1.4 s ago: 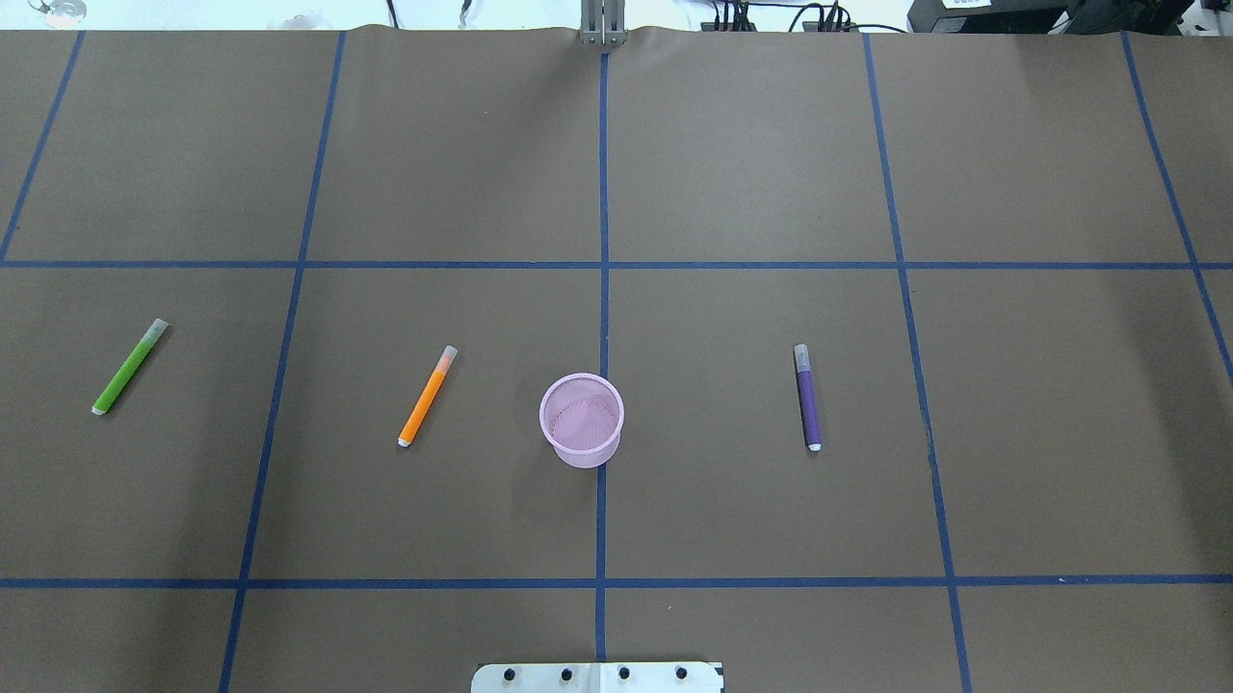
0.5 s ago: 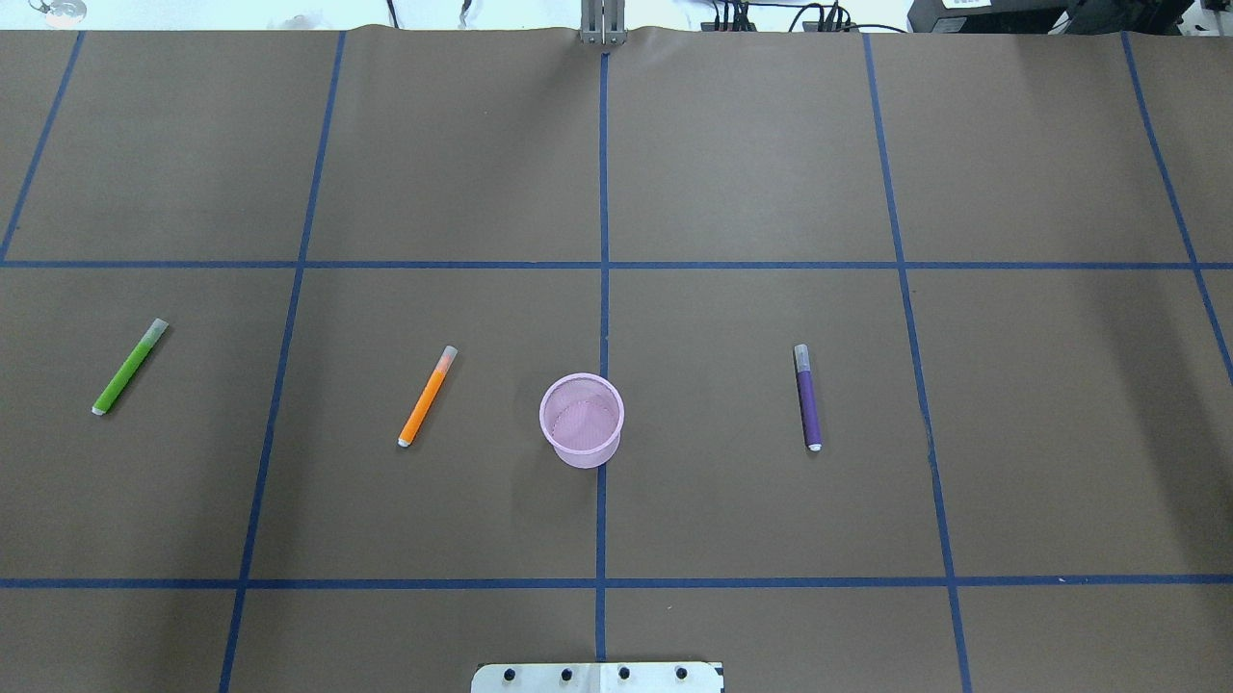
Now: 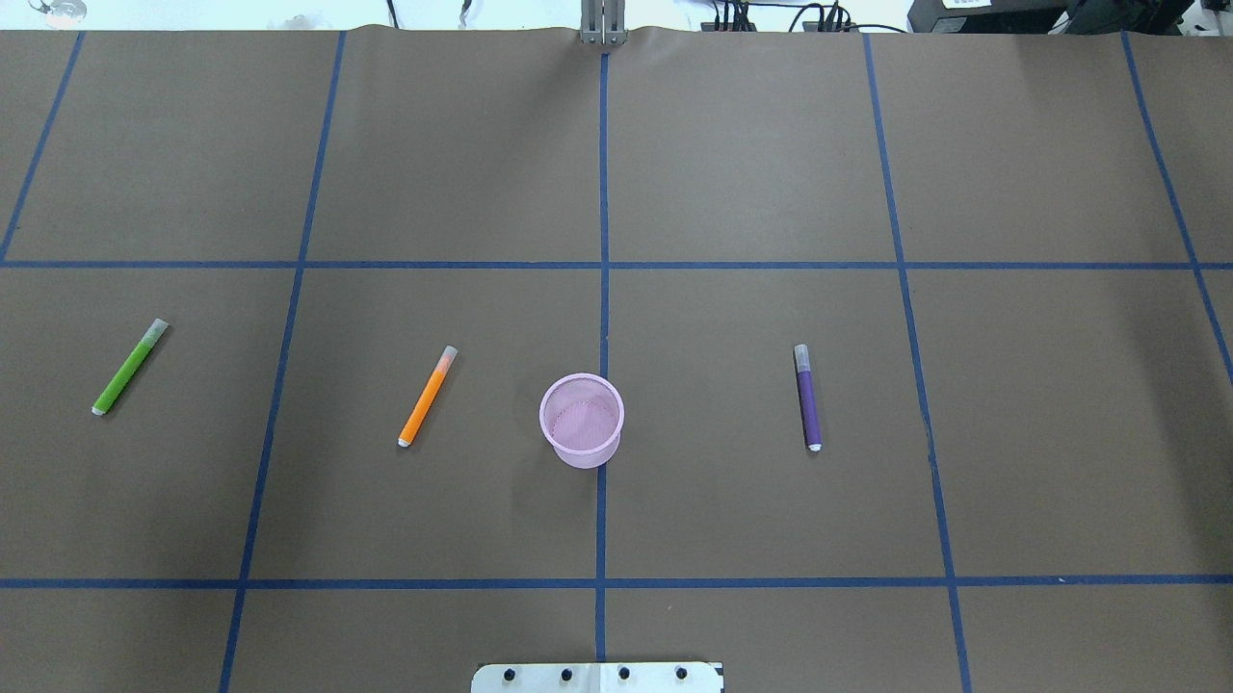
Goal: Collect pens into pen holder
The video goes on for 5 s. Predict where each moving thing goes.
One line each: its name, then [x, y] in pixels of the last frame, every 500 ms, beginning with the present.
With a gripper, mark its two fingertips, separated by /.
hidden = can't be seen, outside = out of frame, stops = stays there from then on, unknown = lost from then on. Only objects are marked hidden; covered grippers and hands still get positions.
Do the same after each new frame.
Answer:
yellow pen: hidden hidden hidden hidden hidden hidden hidden hidden [1158, 254] [1067, 226] [905, 197]
robot's right gripper: outside outside outside outside outside outside outside outside [1209, 276]/[1219, 270] [1044, 207]/[1053, 201] [887, 169]/[895, 162]

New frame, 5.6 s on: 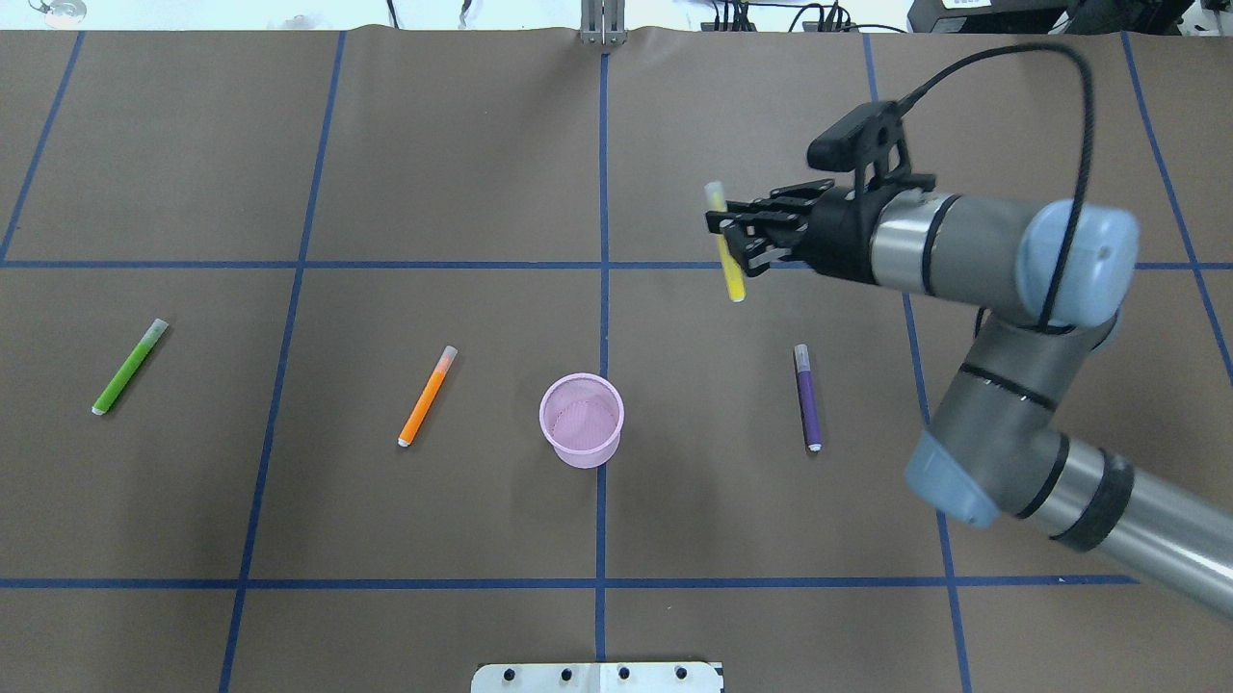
yellow pen: [726, 241] [592, 348] [574, 396] [570, 416] stops
robot's left gripper: outside outside outside outside outside outside [17, 304]/[79, 328] [108, 312]/[163, 334] [138, 324]/[167, 336] [143, 330]/[159, 338] [137, 336]/[153, 343]
robot's right gripper: [668, 242]/[679, 234] [564, 334]/[576, 324] [537, 366]/[566, 343] [532, 343]/[604, 302] [709, 213]/[783, 197] [981, 155]/[1051, 129] [1206, 171]/outside outside stops

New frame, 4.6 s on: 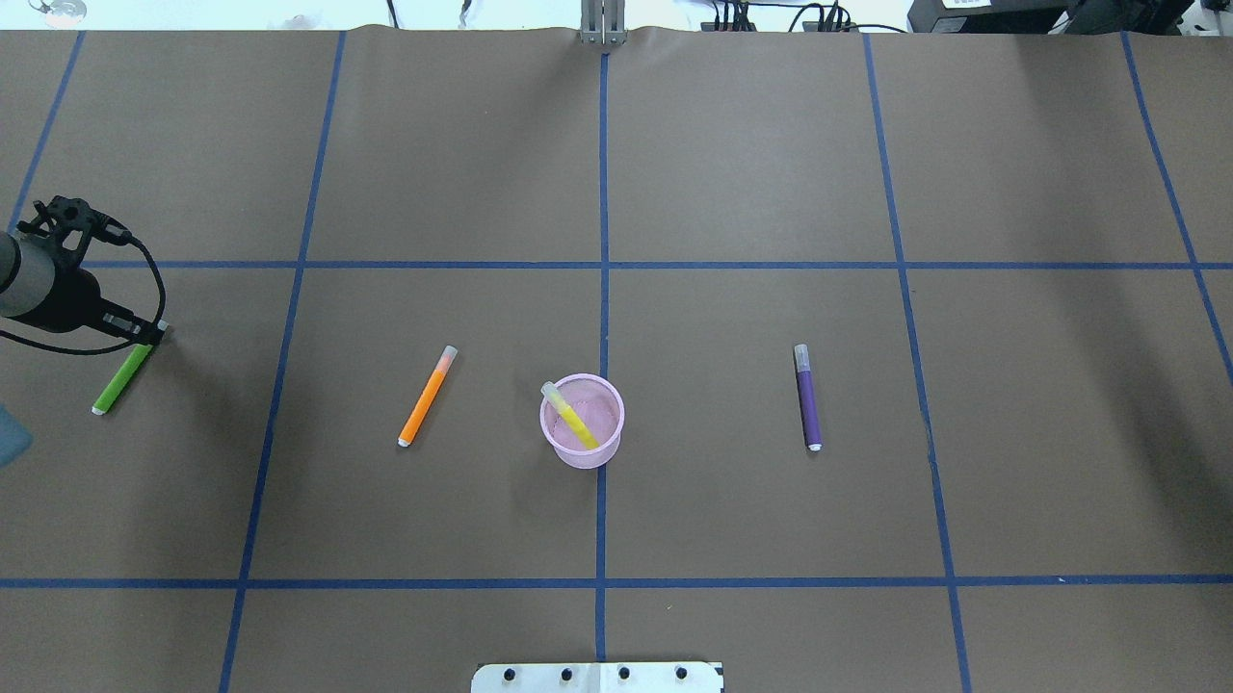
green pen: [129, 368] [128, 368] [127, 368] [140, 357] [203, 330] [375, 336] [547, 341] [606, 364] [611, 383] [581, 409] [580, 410]
robot's left gripper: [141, 332]/[157, 339] [136, 337]/[153, 344] [139, 340]/[151, 346] [153, 331]/[164, 336] [262, 262]/[271, 270] [446, 249]/[453, 258] [592, 301]/[600, 312] [615, 334]/[623, 346] [621, 350]/[634, 371] [603, 328]/[642, 387] [567, 323]/[621, 377]
robot's right gripper: outside outside outside outside outside outside outside outside outside outside [1212, 172]/outside

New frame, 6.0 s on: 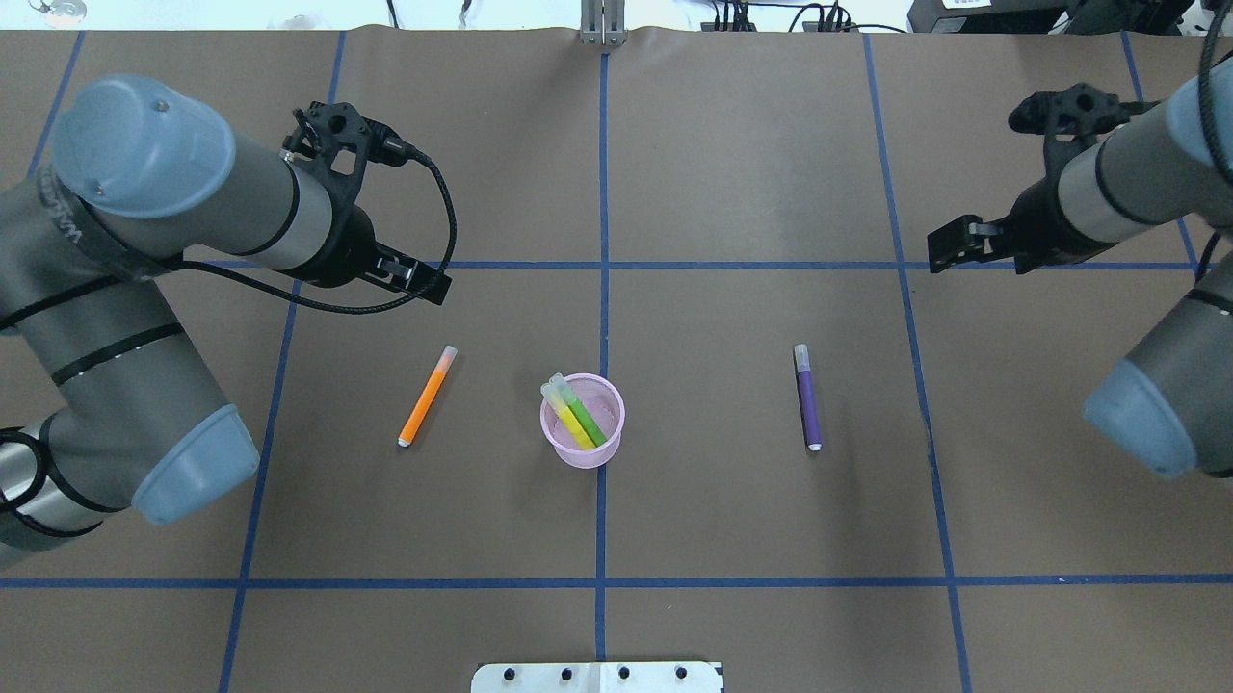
purple pen: [807, 397] [807, 397] [807, 397] [807, 397] [808, 397] [807, 395] [786, 374] [728, 326] [678, 306] [643, 339] [609, 372]
robot's left gripper: [372, 267]/[444, 296] [355, 249]/[426, 280] [358, 248]/[429, 279] [358, 248]/[429, 279] [357, 249]/[429, 281] stops
robot's right gripper: [937, 263]/[1016, 263] [842, 345]/[916, 343] [811, 381]/[875, 377] [785, 387]/[829, 386] [796, 388]/[819, 387] [798, 389]/[813, 388] [785, 360]/[798, 359] [725, 287]/[739, 286] [656, 307]/[672, 305] [603, 356]/[618, 349] [584, 378]/[598, 370]

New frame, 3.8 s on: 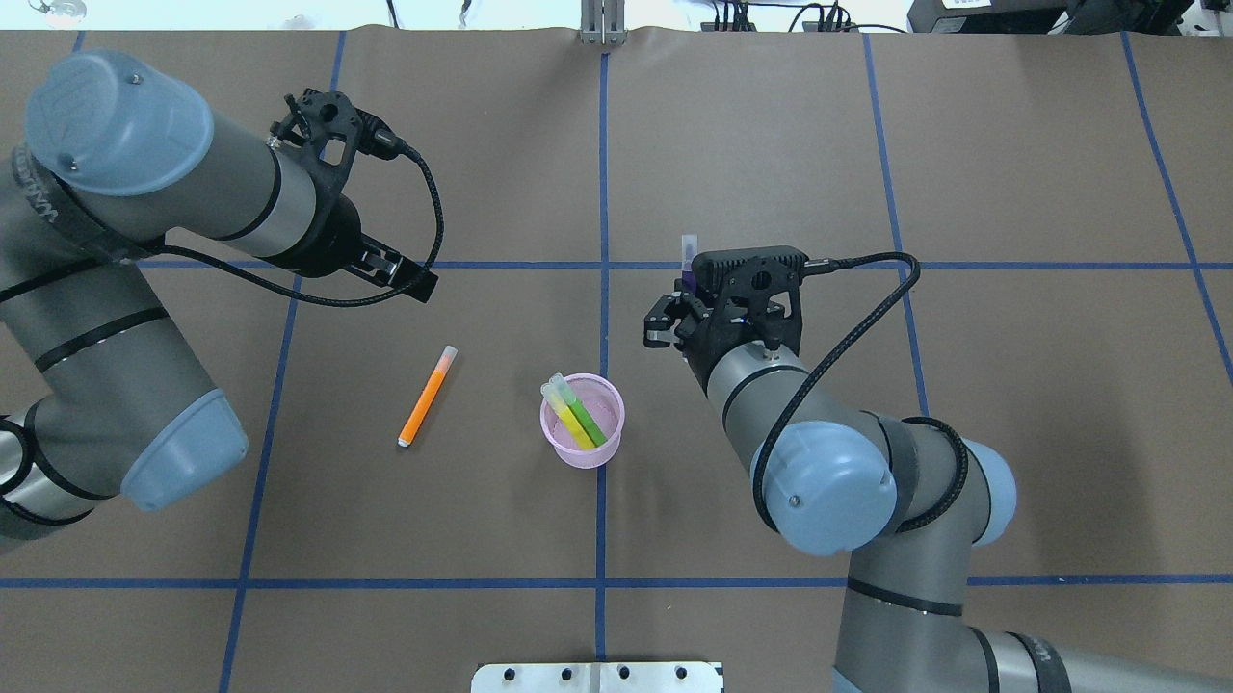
purple pen: [690, 295] [655, 328] [621, 361] [593, 386] [586, 389] [584, 395] [584, 401] stops
robot's left gripper: [359, 256]/[428, 290] [359, 259]/[428, 293] [358, 259]/[427, 293] [358, 258]/[427, 293] [358, 259]/[426, 293] [358, 259]/[426, 294] [359, 261]/[428, 295] [366, 284]/[433, 315] [389, 322]/[455, 348] [410, 341]/[468, 365] [433, 373]/[470, 388]
robot's right gripper: [680, 288]/[695, 287] [615, 345]/[630, 340] [588, 370]/[603, 362] [580, 386]/[594, 378] [569, 390]/[583, 382] [555, 390]/[583, 374] [538, 386]/[611, 344] [604, 290]/[675, 262] [769, 202]/[842, 192] [934, 176]/[1007, 164] [1010, 174]/[1083, 156]

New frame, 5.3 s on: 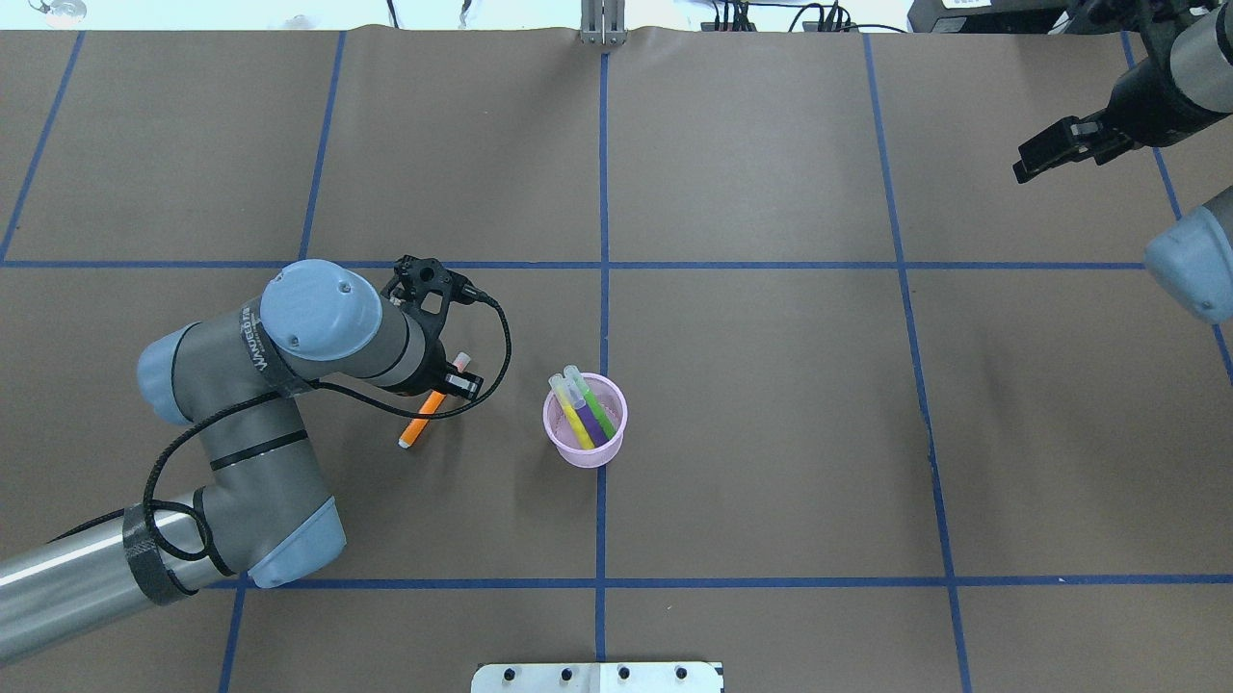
orange pen: [434, 400] [435, 402] [455, 385] [513, 352] [570, 323] [587, 345] [602, 371] [605, 389] [609, 414] stops
robot's left gripper: [436, 379]/[467, 391] [440, 385]/[452, 390] [456, 369]/[468, 374] [538, 331]/[549, 339] [582, 297]/[591, 307] [597, 327]/[604, 338] [614, 356]/[621, 368] [611, 354]/[623, 375] [586, 332]/[622, 393] [499, 263]/[537, 314] [289, 162]/[330, 195]
robot's right gripper: [1021, 175]/[1095, 157] [1023, 175]/[1096, 157] [1027, 170]/[1101, 152] [1063, 155]/[1136, 134] [1088, 147]/[1161, 125] [1089, 147]/[1162, 125] [1089, 146]/[1162, 124] [1090, 147]/[1163, 125] [1124, 139]/[1199, 120] outside outside

